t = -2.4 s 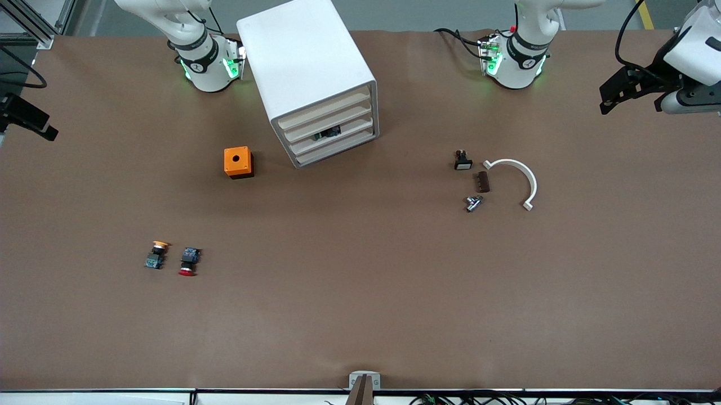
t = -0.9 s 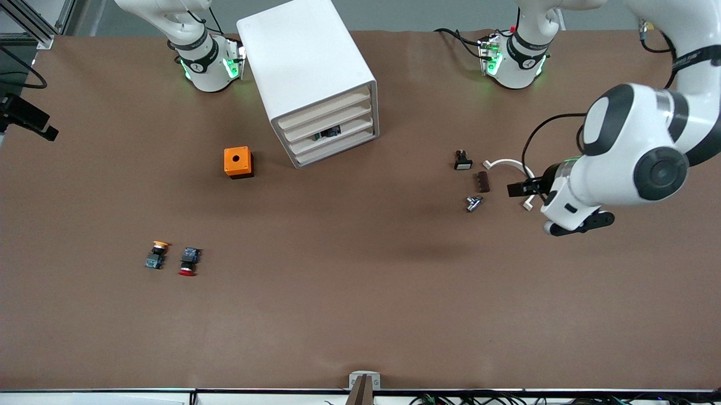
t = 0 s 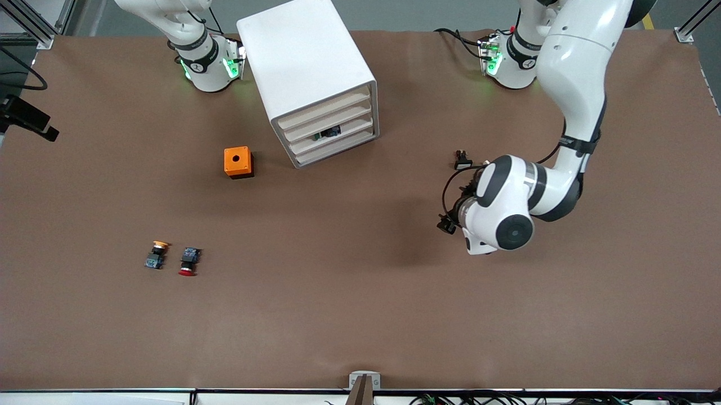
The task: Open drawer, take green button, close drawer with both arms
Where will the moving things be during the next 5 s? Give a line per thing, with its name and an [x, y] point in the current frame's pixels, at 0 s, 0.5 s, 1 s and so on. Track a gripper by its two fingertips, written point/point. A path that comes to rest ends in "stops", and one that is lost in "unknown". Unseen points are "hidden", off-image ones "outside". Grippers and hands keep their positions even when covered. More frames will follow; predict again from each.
green button: [328, 133] [328, 133] [328, 133] [328, 133] [328, 133] [328, 133] [328, 133] [339, 157] [347, 176] stops
white drawer: [318, 111] [318, 111] [318, 111] [318, 111] [318, 111] [318, 111] [318, 111] [329, 134] [337, 151] stops
robot's left gripper: [442, 215]/[461, 190] [409, 197]/[415, 169] [386, 178]/[384, 151] [371, 158]/[364, 136] [357, 141]/[352, 126] [353, 135]/[349, 123] [351, 130]/[350, 127] [363, 158]/[363, 154] [371, 181]/[370, 173] [387, 206]/[386, 178] [426, 220]/[434, 188]
robot's right gripper: [8, 128]/[55, 137] [10, 129]/[56, 137] [12, 132]/[56, 141] [19, 145]/[63, 154] [65, 146]/[101, 164] [147, 151]/[173, 180] [210, 160]/[229, 193] [265, 167]/[280, 199] [300, 166]/[313, 195] [324, 168]/[334, 196] [337, 168]/[347, 194]

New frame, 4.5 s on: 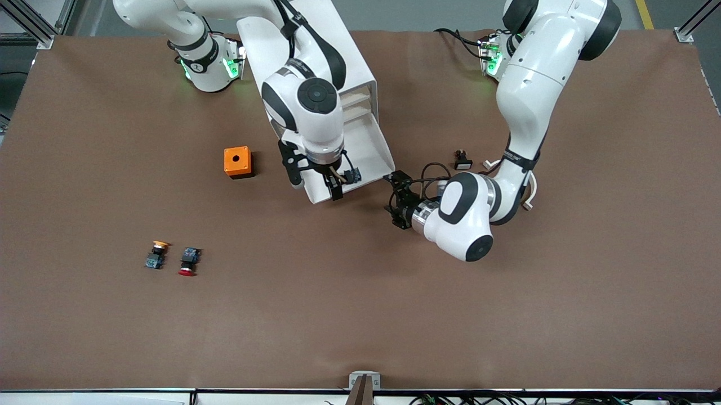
green button: [347, 178] [347, 178] [347, 180] [335, 188] [319, 199] [267, 224] [224, 247] [217, 256] [222, 259] stops
white drawer: [338, 153] [338, 153] [338, 153] [338, 153] [338, 153] [337, 151] [330, 138] [324, 125] [320, 116] stops
robot's left gripper: [386, 205]/[385, 177] [425, 220]/[433, 188] [437, 224]/[455, 194] [428, 236]/[455, 216] [385, 231]/[414, 219] [355, 197]/[384, 190] [343, 180]/[371, 172] [330, 161]/[357, 152] [324, 149]/[350, 140] [323, 149]/[349, 138] [347, 190]/[375, 178]
robot's right gripper: [323, 168]/[334, 196] [337, 168]/[347, 194] [341, 172]/[348, 189] [344, 177]/[349, 188] [314, 190]/[322, 201] [256, 222]/[268, 230] [208, 246]/[222, 250] [205, 261]/[218, 263] [214, 261]/[227, 262] [202, 262]/[229, 266] [150, 256]/[184, 262]

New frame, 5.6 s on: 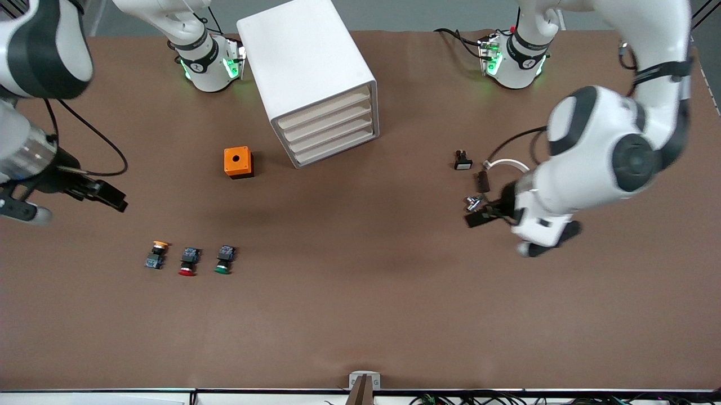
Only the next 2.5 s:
robot's left gripper: [467, 220]/[498, 205] [565, 207]/[604, 189] [628, 159]/[677, 146] [616, 135]/[664, 126] [596, 120]/[643, 113] [599, 119]/[648, 117]
robot's right gripper: [86, 199]/[124, 209] [43, 174]/[83, 187] [28, 162]/[71, 174] [28, 149]/[74, 155] stops

